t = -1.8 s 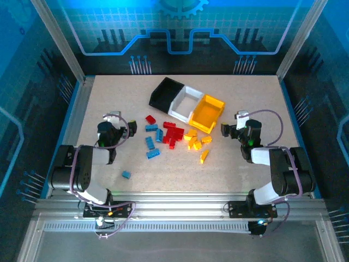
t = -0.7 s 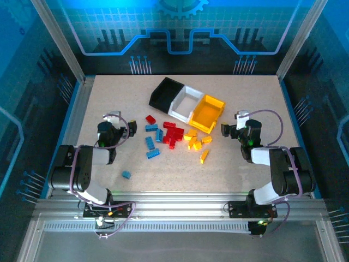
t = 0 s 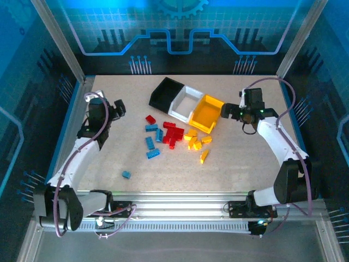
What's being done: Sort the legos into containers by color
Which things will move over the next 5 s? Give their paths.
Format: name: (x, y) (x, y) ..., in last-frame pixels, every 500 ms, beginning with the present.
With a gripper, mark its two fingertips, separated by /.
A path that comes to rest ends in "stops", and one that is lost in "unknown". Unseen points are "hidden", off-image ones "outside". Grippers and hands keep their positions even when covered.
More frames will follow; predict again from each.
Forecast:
long yellow lego brick: (204, 156) (204, 156) (204, 156) (204, 156) (206, 155) (208, 150) (210, 132) (202, 112) hidden hidden hidden
robot's left gripper: (98, 110)/(118, 103) (121, 137)/(140, 130) (129, 146)/(148, 140) (129, 148)/(147, 142) (131, 148)/(149, 142) (136, 149)/(153, 143) (138, 148)/(155, 142) (132, 156)/(150, 150) (133, 159)/(149, 152) (139, 157)/(156, 151) (137, 158)/(154, 152)
robot's right gripper: (225, 111)/(244, 115) (207, 147)/(223, 147) (202, 159)/(215, 161) (201, 157)/(212, 159) (203, 157)/(208, 158) (206, 154)/(210, 154) (207, 127)/(210, 128) (198, 112)/(203, 113) (199, 121)/(209, 122) (196, 147)/(204, 145) (193, 146)/(201, 145)

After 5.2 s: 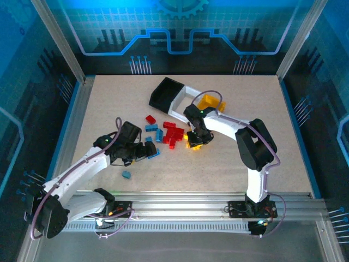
small yellow lego brick: (196, 146) (201, 120) (203, 111) hidden hidden hidden hidden hidden hidden hidden hidden
medium yellow lego brick: hidden (205, 140) (205, 140) (205, 140) (205, 140) (205, 140) (206, 134) (207, 124) (206, 118) (208, 117) hidden
robot's left gripper: (137, 159)/(153, 153) (138, 159)/(154, 153) (145, 153)/(162, 150) (151, 151)/(168, 148) (153, 150)/(169, 146) (151, 151)/(168, 147) (152, 152)/(169, 148) (158, 151)/(174, 148) (141, 156)/(159, 153) (118, 188)/(131, 175) (122, 188)/(130, 174)
robot's right gripper: (194, 146)/(199, 145) (197, 123)/(202, 122) (200, 114)/(208, 114) (207, 134)/(221, 135) (199, 139)/(215, 140) (200, 138)/(211, 138) (202, 140)/(211, 140) (203, 122)/(212, 123) (201, 115)/(213, 116) (195, 115)/(209, 116) (192, 130)/(206, 129)

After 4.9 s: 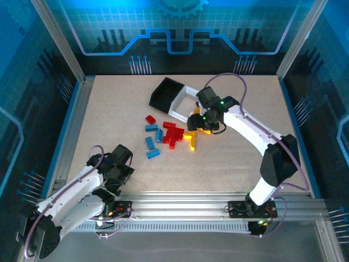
long yellow lego brick: (193, 144) (193, 144) (193, 144) (193, 143) (193, 143) (200, 128) (206, 113) stops
small blue lego brick: hidden hidden (127, 175) (128, 166) (129, 151) (136, 137) (144, 122) (157, 105) (165, 99) stops
robot's left gripper: (121, 189)/(129, 176) (123, 185)/(130, 172) (127, 177)/(130, 173) (127, 165)/(130, 161) (129, 151)/(133, 148) (133, 144)/(137, 141) (144, 121)/(148, 119) (157, 102)/(161, 101) (164, 100)/(168, 98) (162, 104)/(169, 101) (147, 118)/(155, 115)
robot's right gripper: (191, 128)/(205, 127) (193, 133)/(207, 133) (194, 140)/(208, 139) (189, 145)/(200, 145) (191, 145)/(195, 145) (194, 138)/(197, 138) (205, 115)/(208, 115) (203, 112)/(213, 113) (209, 129)/(220, 131) (214, 140)/(226, 142) (210, 140)/(221, 143)

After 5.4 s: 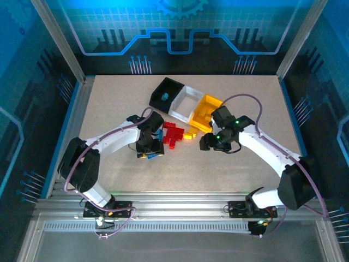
long blue lego brick: (153, 154) (153, 154) (151, 156) (152, 157) (153, 123) (159, 100) (164, 97) (163, 101) stops
robot's left gripper: (146, 156)/(159, 155) (149, 150)/(161, 152) (147, 154)/(156, 156) (150, 155)/(155, 156) (154, 126)/(158, 125) (160, 96)/(163, 93) (162, 97)/(165, 94) (158, 102)/(164, 96) (142, 137)/(152, 133) (144, 148)/(154, 143) (144, 149)/(154, 144)
robot's right gripper: (203, 148)/(214, 149) (204, 150)/(216, 151) (205, 151)/(217, 153) (206, 152)/(218, 153) (211, 150)/(223, 154) (213, 150)/(225, 153) (218, 155)/(230, 159) (218, 154)/(230, 159) (212, 155)/(224, 158) (206, 153)/(217, 155) (207, 153)/(219, 156)

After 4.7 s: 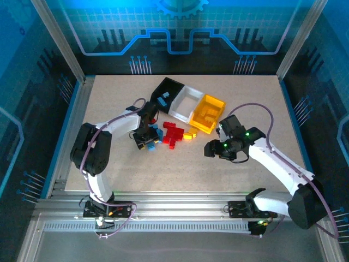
long blue lego brick: (150, 143) (150, 144) (147, 144) (146, 144) (148, 124) (157, 103) (169, 90) (170, 89) (168, 94) stops
robot's left gripper: (145, 147)/(155, 143) (144, 149)/(154, 144) (144, 149)/(151, 146) (144, 148)/(149, 146) (141, 134)/(146, 132) (161, 100)/(165, 97) (169, 90)/(173, 86) (170, 90)/(174, 85) (161, 99)/(170, 92) (144, 125)/(156, 121) (150, 139)/(161, 133)
robot's right gripper: (206, 154)/(218, 156) (208, 153)/(219, 156) (210, 157)/(221, 160) (209, 157)/(220, 160) (207, 154)/(219, 157) (209, 154)/(221, 157) (212, 156)/(224, 159) (213, 156)/(224, 159) (212, 156)/(223, 159) (209, 156)/(221, 159) (208, 158)/(219, 161)

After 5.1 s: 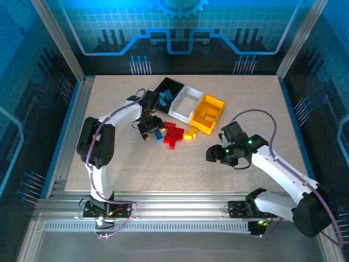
long blue lego brick: (158, 135) (158, 135) (156, 137) (158, 114) (166, 99) (170, 97) (173, 96) stops
robot's left gripper: (151, 138)/(162, 132) (154, 137)/(163, 132) (153, 138)/(158, 136) (154, 111)/(159, 107) (165, 101)/(169, 98) (163, 102)/(172, 93) (139, 125)/(156, 117) (141, 131)/(159, 125) (144, 129)/(159, 125) (146, 129)/(157, 126) (143, 127)/(153, 122)

